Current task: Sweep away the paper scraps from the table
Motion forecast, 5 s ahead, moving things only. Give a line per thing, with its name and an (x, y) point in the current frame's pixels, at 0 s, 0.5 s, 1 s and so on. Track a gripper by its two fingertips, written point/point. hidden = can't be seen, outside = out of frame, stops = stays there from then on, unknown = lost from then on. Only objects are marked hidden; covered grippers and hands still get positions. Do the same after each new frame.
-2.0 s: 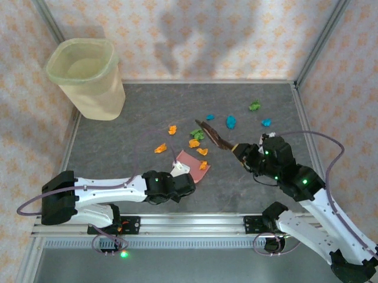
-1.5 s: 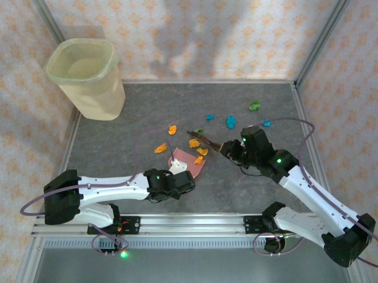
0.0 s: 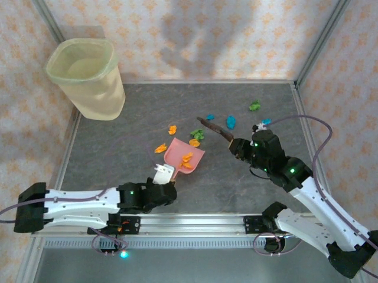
pink dustpan: (182, 157) (162, 131) (147, 89) (129, 66) (111, 43) (104, 41) (96, 39) (77, 25) (111, 79) (146, 133) (162, 173)
brown hand brush: (215, 129) (233, 112) (229, 119) (229, 118) (229, 117) (230, 116) (232, 115) (242, 115) (240, 113) (238, 112) (231, 101)
orange paper scrap: (186, 165) (167, 140) (149, 94) hidden hidden hidden hidden hidden hidden hidden hidden
orange paper scrap: (187, 157) (168, 133) (154, 90) hidden hidden hidden hidden hidden hidden hidden hidden
robot's left gripper: (168, 178)/(171, 180) (150, 159)/(155, 160) (142, 113)/(147, 113) (114, 76)/(118, 73) (109, 58)/(111, 54) (107, 57)/(107, 52) (102, 55)/(100, 50) (89, 49)/(88, 45) (130, 84)/(132, 81) (160, 153)/(164, 153) (149, 184)/(152, 184)
robot's right gripper: (232, 143)/(237, 145) (239, 131)/(244, 134) (236, 140)/(241, 142) (236, 139)/(240, 141) (235, 138)/(240, 140) (237, 138)/(241, 140) (237, 138)/(242, 140) (244, 138)/(249, 140) (245, 139)/(250, 142) (245, 138)/(250, 140) (235, 119)/(240, 121)

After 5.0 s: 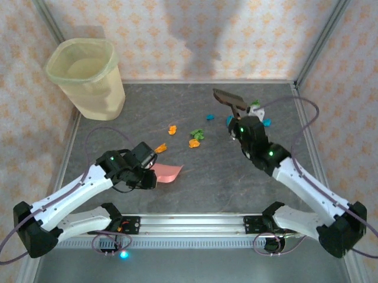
pink dustpan: (162, 173) (157, 170) (152, 167) (149, 165) (151, 163) (155, 160) (158, 158) (159, 157) (159, 155) (159, 147) (158, 112)
brown hand brush: (231, 101) (200, 118) (169, 135) (159, 142) (178, 122) (179, 114) (168, 130) (173, 136) (196, 125) (228, 121) (222, 121)
orange paper scrap: (161, 149) (158, 150) (156, 151) (153, 156) (154, 157) (158, 154) (161, 152) (162, 152) (162, 151) (161, 143) (158, 120)
orange paper scrap: (172, 130) (172, 130) (172, 130) (172, 130) (172, 130) (172, 130) (171, 139) (169, 152) (168, 155) (167, 147) (164, 116)
robot's left gripper: (149, 184)/(153, 184) (143, 188)/(147, 188) (143, 185)/(147, 185) (144, 184)/(148, 184) (146, 183)/(150, 182) (150, 181)/(154, 181) (154, 178)/(157, 178) (154, 177)/(157, 177) (155, 175)/(158, 175) (154, 169)/(158, 169) (158, 137)/(162, 137)
robot's right gripper: (235, 120)/(241, 122) (190, 123)/(195, 124) (175, 138)/(181, 139) (179, 146)/(183, 148) (199, 125)/(204, 128) (192, 115)/(197, 117) (180, 132)/(185, 133) (185, 144)/(190, 146) (216, 132)/(220, 135) (238, 147)/(242, 149) (234, 145)/(238, 146)

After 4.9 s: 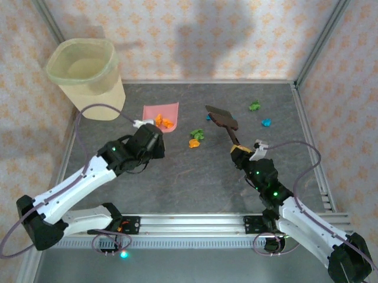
pink dustpan: (160, 120) (149, 82) (128, 55) (105, 41) (101, 33) (98, 30) (103, 37) (128, 64) (153, 91) (175, 119) (182, 146)
brown hand brush: (223, 121) (216, 122) (212, 123) (212, 123) (212, 124) (212, 125) (214, 125) (222, 122) (230, 119) (238, 117) (240, 118)
orange paper scrap: (167, 123) (153, 88) (145, 67) hidden hidden hidden hidden hidden hidden hidden hidden
robot's left gripper: (156, 145)/(160, 145) (154, 110)/(158, 110) (126, 78)/(130, 76) (109, 64)/(111, 60) (104, 52)/(104, 48) (107, 49)/(106, 45) (104, 45)/(103, 41) (113, 39)/(112, 34) (180, 82)/(183, 79) (167, 145)/(170, 145) (173, 171)/(176, 171)
robot's right gripper: (235, 146)/(239, 147) (230, 147)/(234, 147) (228, 148)/(232, 148) (228, 148)/(232, 148) (227, 149)/(232, 149) (227, 149)/(231, 150) (227, 150)/(231, 150) (228, 149)/(232, 149) (238, 146)/(242, 147) (244, 145)/(248, 147) (247, 145)/(252, 147)

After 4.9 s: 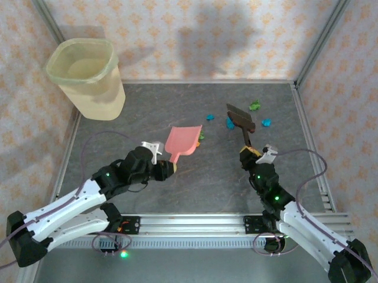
pink dustpan: (182, 142) (180, 164) (177, 170) (178, 166) (179, 163) (180, 161) stops
brown hand brush: (242, 121) (234, 107) (202, 130) (197, 133) (192, 136) (192, 130) (195, 120) (185, 126) (184, 130) (183, 133) (188, 139)
orange paper scrap: (194, 143) (194, 143) (194, 143) (189, 147) (185, 151) (182, 153) (183, 152) (182, 151) hidden hidden hidden
green paper scrap: (197, 134) (197, 134) (197, 134) (195, 134) (193, 134) (191, 134) (191, 135) (190, 138) (187, 143) (184, 147) (181, 152)
robot's left gripper: (171, 166)/(174, 166) (166, 184)/(169, 185) (163, 189)/(167, 190) (166, 185)/(169, 186) (168, 182)/(172, 183) stops
robot's right gripper: (246, 147)/(250, 149) (240, 128)/(245, 130) (219, 137)/(224, 139) (213, 141)/(218, 143) (209, 143)/(214, 146) (219, 137)/(223, 141) (212, 123)/(216, 126) (202, 129)/(207, 131) (211, 135)/(215, 138) (204, 134)/(208, 137) (208, 147)/(212, 150)

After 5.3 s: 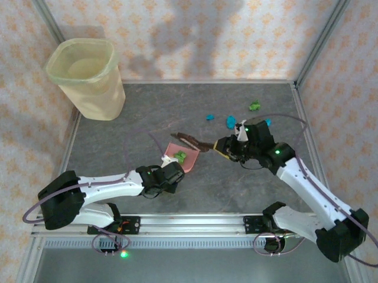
pink dustpan: (180, 159) (175, 155) (159, 137) (140, 116) (126, 78) (117, 57) (109, 50) (102, 43) (96, 36) (90, 29) (125, 33)
brown hand brush: (193, 142) (209, 122) (205, 121) (204, 125) (199, 129) (197, 130) (197, 130) (196, 130) (196, 130) (196, 130) (200, 125)
green paper scrap: (180, 156) (176, 153) (159, 137) (144, 119) (129, 82) (117, 61) (107, 53) (97, 46) hidden hidden hidden
robot's left gripper: (169, 179)/(172, 180) (168, 178)/(171, 179) (153, 165)/(157, 165) (135, 144)/(139, 144) (125, 108)/(129, 106) (118, 76)/(121, 74) (117, 62)/(119, 58) (111, 57)/(111, 53) (104, 51)/(103, 47) (101, 48)/(100, 44) (127, 49)/(127, 45)
robot's right gripper: (215, 147)/(219, 150) (227, 146)/(231, 148) (222, 146)/(226, 146) (221, 148)/(225, 148) (216, 151)/(221, 150) stops

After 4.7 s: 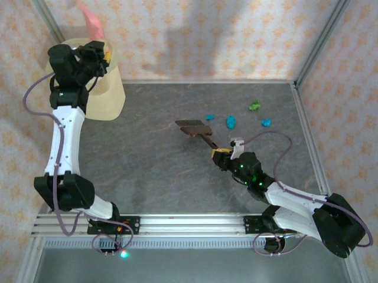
pink dustpan: (94, 28) (146, 37) (169, 105) (181, 134) (189, 147) (191, 150) (190, 149) (190, 149) stops
brown hand brush: (196, 130) (203, 122) (231, 116) (241, 110) (244, 104) (218, 111) (205, 113) (202, 115) (200, 117) (195, 119) (191, 125)
small blue paper scrap: (210, 117) (210, 117) (210, 117) (210, 117) (210, 117) (210, 117) (208, 118) (203, 125) (198, 133) (197, 134) (196, 137)
robot's left gripper: (106, 48)/(105, 44) (152, 67)/(153, 63) (174, 143)/(177, 143) (172, 166)/(176, 166) (181, 169)/(184, 170) stops
robot's right gripper: (214, 150)/(218, 150) (219, 146)/(224, 145) (240, 143)/(244, 144) (244, 144)/(249, 145) (246, 128)/(251, 130) (221, 116)/(227, 118) (213, 117)/(218, 119) (211, 126)/(216, 129) (218, 124)/(222, 127) (209, 123)/(213, 127) (209, 131)/(213, 134)

